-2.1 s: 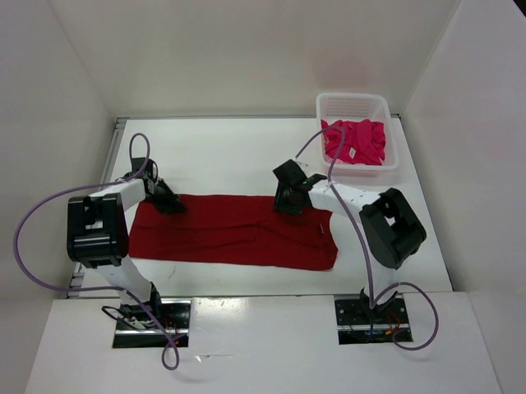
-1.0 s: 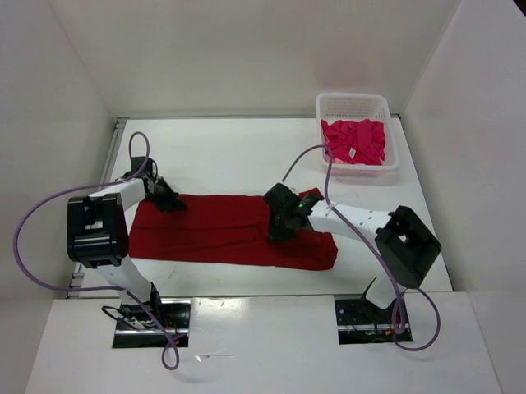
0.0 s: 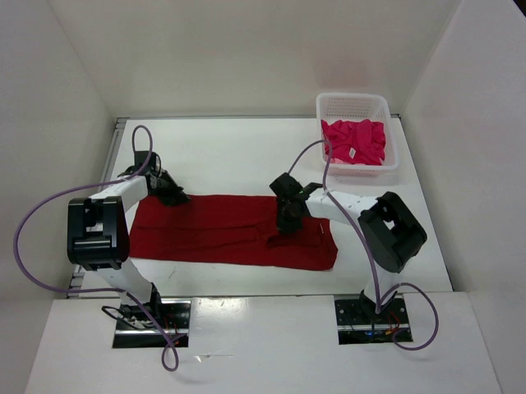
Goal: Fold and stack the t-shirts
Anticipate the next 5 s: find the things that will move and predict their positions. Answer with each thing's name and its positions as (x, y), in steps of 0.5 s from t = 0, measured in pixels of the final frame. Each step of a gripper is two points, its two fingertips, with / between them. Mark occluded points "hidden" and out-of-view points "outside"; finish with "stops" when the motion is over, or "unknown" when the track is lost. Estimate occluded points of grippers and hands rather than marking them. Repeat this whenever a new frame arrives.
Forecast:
dark red t-shirt: (235, 231) (235, 231) (235, 231) (235, 231) (211, 210) (203, 197) (199, 193) (197, 194) (194, 191) (193, 188) (208, 190)
robot's left gripper: (189, 200)/(190, 199) (192, 195)/(192, 194) (206, 205)/(207, 204) (200, 207)/(200, 207) (209, 180)/(209, 180) (201, 187)/(201, 187) (184, 185)/(184, 185) (196, 186)/(196, 186) (215, 193)/(215, 193) (188, 179)/(191, 177) (186, 181)/(189, 179)
robot's right gripper: (280, 233)/(280, 233) (274, 243)/(274, 243) (266, 246)/(266, 246) (278, 219)/(278, 219) (252, 188)/(252, 188) (228, 142)/(232, 143) (246, 191)/(246, 191) (270, 186)/(270, 186) (259, 154)/(261, 156) (204, 221)/(213, 222) (197, 213)/(198, 214)

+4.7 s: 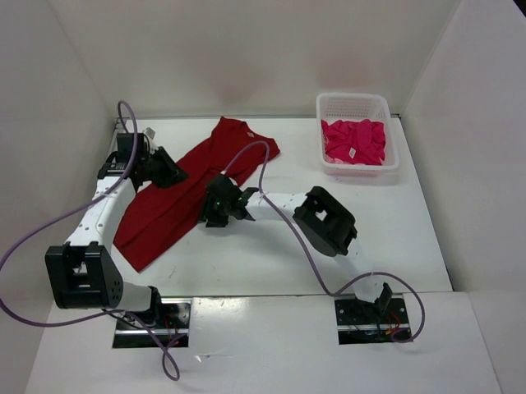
dark red t-shirt: (193, 187) (221, 193) (249, 199) (256, 200) (256, 200) (256, 204) (255, 196) (254, 180) stops
robot's left gripper: (186, 178)/(189, 175) (188, 185)/(191, 183) (213, 218)/(219, 215) (220, 265)/(229, 261) (228, 280)/(235, 278) (233, 284)/(233, 284) (225, 257)/(225, 257) (225, 191)/(225, 191) (224, 185)/(227, 183) (241, 200)/(244, 198) (237, 215)/(239, 214)
robot's right gripper: (197, 222)/(207, 225) (213, 217)/(213, 217) (275, 209)/(284, 213) (292, 241)/(304, 248) (298, 267)/(304, 271) (290, 283)/(290, 283) (288, 253)/(288, 253) (287, 189)/(287, 189) (287, 174)/(287, 174) (287, 182)/(287, 182) (281, 211)/(281, 211)

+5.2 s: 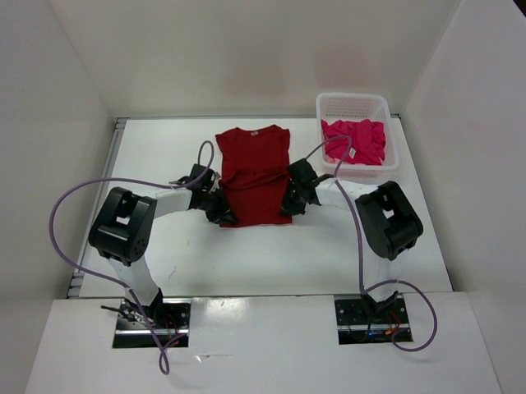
dark red t-shirt: (254, 176) (256, 195) (256, 195) (256, 195) (256, 195) (256, 195) (256, 195) (257, 201) (259, 208) (267, 204) (274, 192)
robot's left gripper: (235, 223)/(237, 222) (224, 240)/(227, 239) (228, 239)/(230, 238) (227, 239)/(230, 238) (207, 232)/(212, 228) (209, 242)/(215, 237) (212, 241)/(214, 240) (214, 241)/(214, 241) (213, 247)/(213, 247) (211, 212)/(211, 212) (234, 189)/(234, 189)
robot's right gripper: (281, 214)/(281, 214) (280, 234)/(280, 234) (251, 215)/(251, 215) (253, 180)/(253, 180) (279, 202)/(279, 202) (283, 248)/(292, 252) (279, 245)/(288, 250) (276, 244)/(283, 247) (279, 256)/(279, 256) (293, 221)/(293, 221) (299, 183)/(299, 183)

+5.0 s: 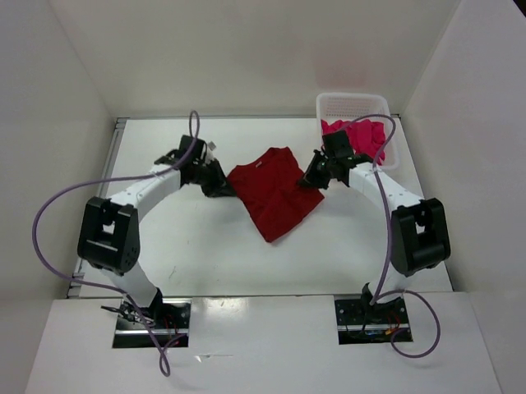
dark red t-shirt: (275, 191) (277, 195) (261, 195) (258, 202) (257, 205) (257, 205) (263, 216) (263, 210) (263, 190) (261, 170) (262, 162)
robot's left gripper: (235, 195)/(236, 194) (249, 211)/(257, 206) (234, 186)/(234, 186) (202, 211)/(211, 205) (209, 261)/(221, 253) (224, 260)/(224, 260) (220, 258)/(220, 258) (222, 224)/(222, 224) (225, 179)/(225, 179) (226, 149)/(226, 149) (237, 142)/(242, 137)
robot's right gripper: (299, 184)/(299, 184) (304, 220)/(304, 220) (298, 233)/(298, 233) (286, 251)/(286, 251) (289, 255)/(289, 255) (289, 254)/(289, 254) (286, 267)/(286, 267) (297, 224)/(297, 224) (295, 177)/(295, 177) (285, 152)/(285, 152) (290, 153)/(292, 154)

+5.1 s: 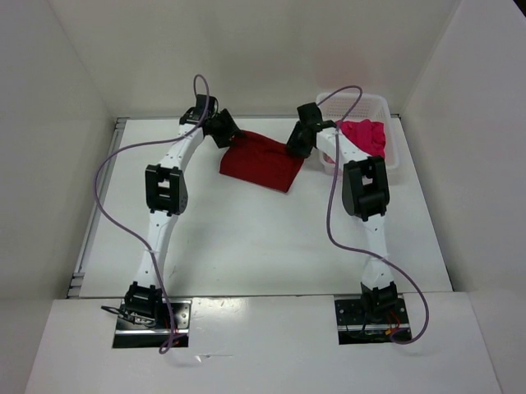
dark red t-shirt: (262, 160) (262, 159) (255, 170) (247, 182) (240, 182) (198, 157) (134, 157) stops
magenta t-shirt: (355, 142) (355, 142) (355, 142) (355, 142) (355, 142) (355, 142) (355, 142) (355, 142) (355, 142) (356, 140) (347, 130)
robot's left gripper: (234, 144)/(244, 135) (238, 151)/(247, 145) (230, 184)/(238, 176) (208, 201)/(219, 189) (222, 201)/(224, 199) (169, 164)/(169, 164) (135, 186)/(139, 167) (150, 170)/(158, 156) (220, 199)/(227, 195) (229, 215)/(237, 211) (218, 187)/(225, 182)
robot's right gripper: (288, 151)/(296, 155) (281, 157)/(281, 157) (276, 180)/(276, 180) (273, 172)/(279, 174) (268, 181)/(276, 183) (272, 194)/(280, 196) (274, 198)/(283, 200) (326, 147)/(326, 147) (344, 137)/(353, 142) (348, 139)/(348, 139) (358, 87)/(358, 87)

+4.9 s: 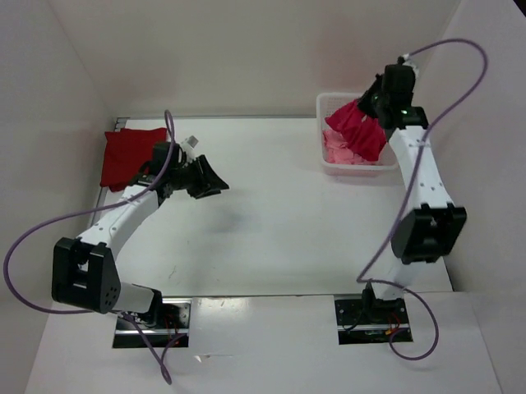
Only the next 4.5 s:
magenta t-shirt: (359, 128) (253, 147) (230, 221) (230, 221) (230, 216) (231, 203) (234, 185) (245, 196) stops
robot's left gripper: (221, 191)/(228, 186) (186, 177)/(192, 167) (166, 179)/(176, 165) (180, 222)/(198, 209) (206, 226)/(207, 226) (193, 173)/(193, 173) (181, 167)/(181, 167) (181, 200)/(192, 191) (183, 219)/(188, 215) (192, 221)/(196, 217)
robot's right gripper: (358, 101)/(358, 101) (272, 63)/(272, 63) (299, 171)/(307, 175) (265, 232)/(275, 235) (265, 222)/(267, 222) (275, 182)/(275, 182) (308, 173)/(308, 173) (292, 166)/(300, 170) (268, 228)/(275, 230) (262, 228)/(263, 229)

